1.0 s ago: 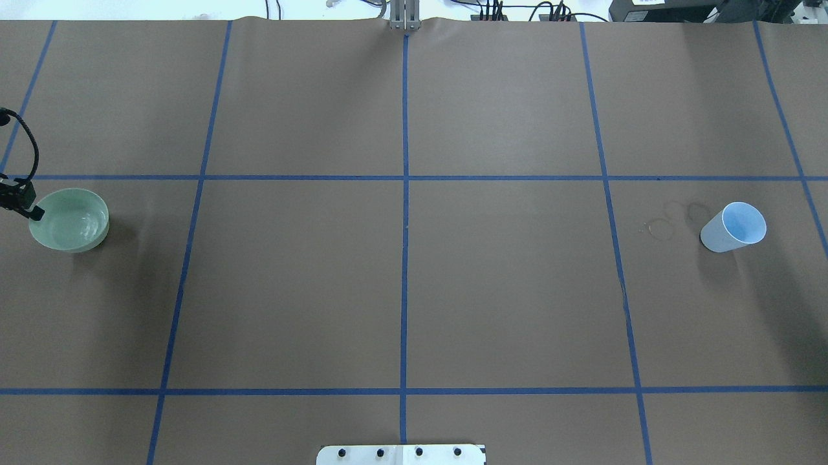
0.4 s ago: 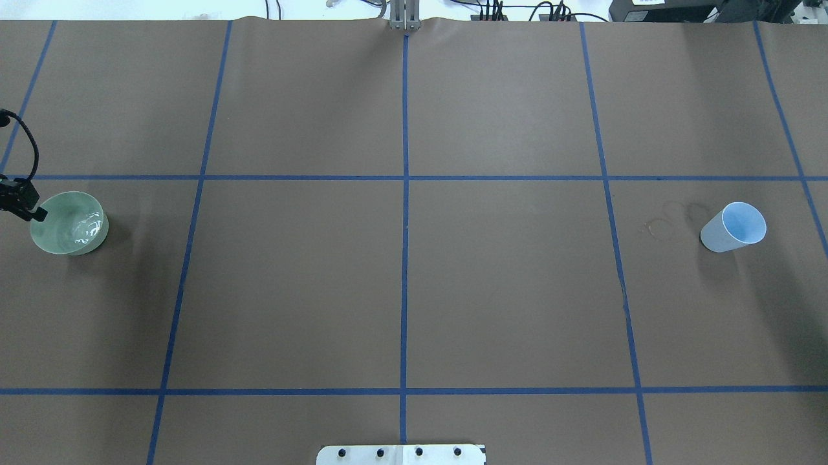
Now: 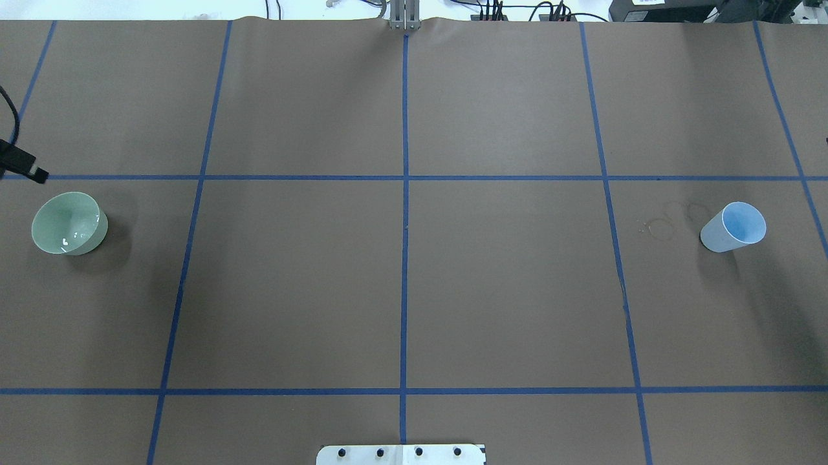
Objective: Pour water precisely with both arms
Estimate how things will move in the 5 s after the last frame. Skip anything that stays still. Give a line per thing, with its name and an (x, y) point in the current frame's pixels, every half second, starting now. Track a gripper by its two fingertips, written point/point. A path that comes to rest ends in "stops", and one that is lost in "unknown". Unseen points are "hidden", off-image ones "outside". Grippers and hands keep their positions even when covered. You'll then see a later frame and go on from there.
robot's left gripper: (2, 175)/(39, 179) outside outside outside outside outside outside outside outside stops
robot's right gripper: (823, 143)/outside (824, 131)/outside outside outside outside outside outside outside stops

